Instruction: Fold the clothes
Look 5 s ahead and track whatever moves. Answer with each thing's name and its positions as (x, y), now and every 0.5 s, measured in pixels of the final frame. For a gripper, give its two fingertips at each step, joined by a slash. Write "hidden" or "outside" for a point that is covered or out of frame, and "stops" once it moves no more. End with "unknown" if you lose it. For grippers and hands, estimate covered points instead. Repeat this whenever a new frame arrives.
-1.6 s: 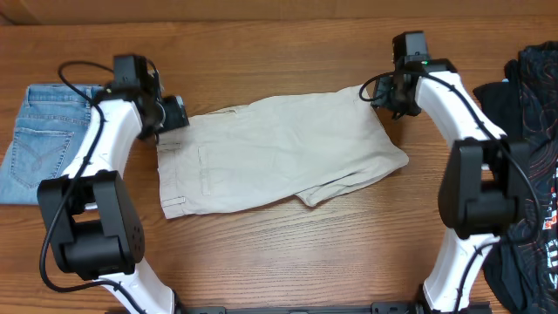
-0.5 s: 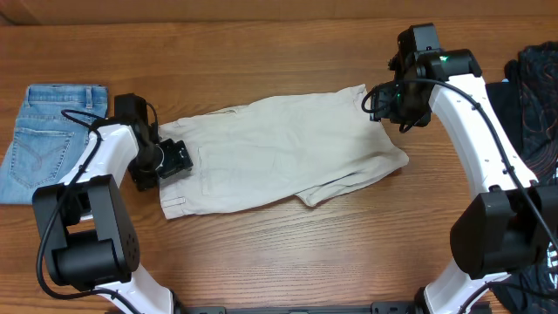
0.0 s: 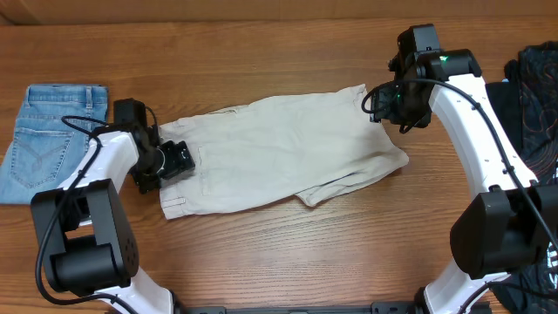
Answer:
beige shorts: (279, 150) (279, 150) (279, 150) (281, 151) (249, 147) (223, 140) (232, 137) (241, 134) (249, 131) (264, 131) (277, 134)
robot's left gripper: (162, 183)/(192, 166) (155, 183)/(183, 163) (175, 178)/(190, 168) (184, 178)/(185, 177) (147, 153)/(148, 153) (146, 122)/(146, 121) (180, 102)/(181, 101) (190, 103)/(191, 103) (187, 100)/(188, 99) (222, 95)/(223, 95) (265, 101)/(266, 101)
robot's right gripper: (372, 117)/(399, 120) (371, 118)/(399, 121) (371, 119)/(399, 122) (371, 119)/(399, 122) (345, 120)/(349, 120) (245, 155)/(247, 155) (218, 185)/(219, 184) (231, 178)/(233, 178) (315, 134)/(318, 134) (319, 161)/(322, 161) (316, 161)/(319, 161)

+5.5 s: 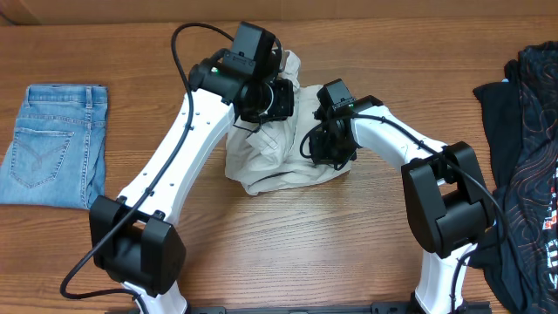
beige shorts: (284, 137) (288, 136) (289, 137) (289, 138) (290, 140) (290, 140) (290, 141) (293, 138) (293, 138) (293, 146) (293, 154)
robot's left gripper: (289, 109)/(290, 109) (293, 103)/(294, 103) (294, 104)/(303, 103) (287, 103)/(306, 100) (264, 104)/(284, 101) (259, 102)/(265, 102) (233, 161)/(234, 161) (237, 158)/(243, 157) (232, 85)/(263, 94) (251, 121)/(264, 125) (251, 154)/(257, 154)
robot's right gripper: (316, 161)/(319, 161) (316, 161)/(318, 161) (305, 162)/(308, 162) (315, 166)/(318, 166) (364, 124)/(370, 125) (322, 161)/(327, 161) (330, 167)/(337, 167) (346, 138)/(360, 136) (347, 139)/(361, 138) stops

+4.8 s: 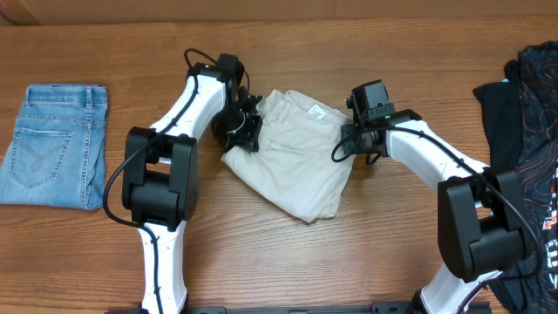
beige shorts: (293, 154) (292, 155) (292, 156) (294, 158) (296, 159) (211, 139) (129, 128) (82, 115) (66, 114) (58, 121) (52, 126)
robot's left gripper: (254, 149)/(255, 149) (237, 129)/(272, 130) (247, 107)/(280, 112) (266, 118)/(291, 124) (276, 127)/(278, 127) (191, 103)/(192, 103) (90, 100)/(92, 100) (45, 90)/(48, 89) (14, 95)/(18, 95) outside/(24, 84) (15, 76)/(68, 67)
robot's right gripper: (348, 142)/(362, 140) (348, 143)/(362, 141) (348, 143)/(363, 141) (349, 144)/(363, 142) (350, 144)/(364, 142) (369, 125)/(388, 126) (373, 134)/(393, 135) (374, 136)/(393, 137) (374, 137)/(393, 137) (374, 137)/(393, 138) (369, 136)/(397, 137)

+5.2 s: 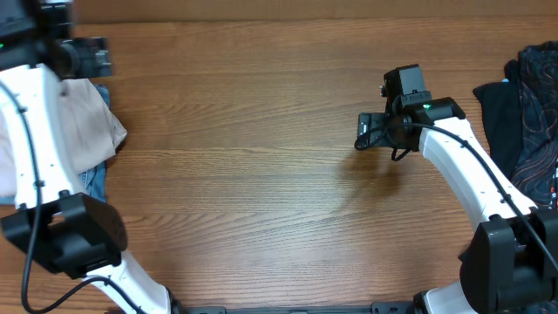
robot's left gripper: (70, 64)/(119, 59) (171, 86)/(213, 84) (174, 129)/(218, 127) (162, 130)/(219, 140) (147, 152)/(201, 161) (138, 148)/(193, 154) (140, 159)/(193, 165) (142, 159)/(195, 166) (146, 159)/(198, 166) (153, 160)/(202, 167) (160, 163)/(206, 171)
robot's right gripper: (362, 134)/(403, 136) (362, 117)/(404, 119) (383, 123)/(431, 131) (394, 147)/(443, 152) (397, 153)/(445, 162) (385, 158)/(430, 166) (385, 158)/(430, 166) (426, 160)/(474, 174) (418, 166)/(463, 172) (400, 175)/(446, 175) (394, 178)/(440, 174)

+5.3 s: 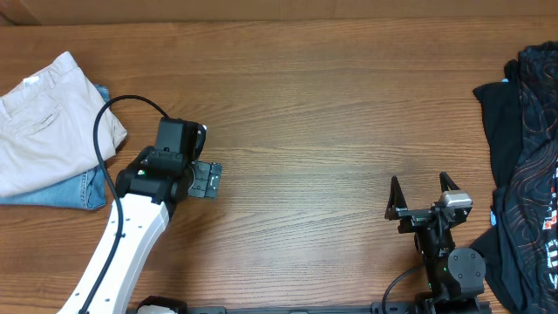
robot's left gripper: (164, 167)/(209, 176) (162, 165)/(207, 173) (130, 166)/(187, 171) (142, 191)/(192, 190) (144, 181)/(192, 181) (151, 186)/(196, 184) stops

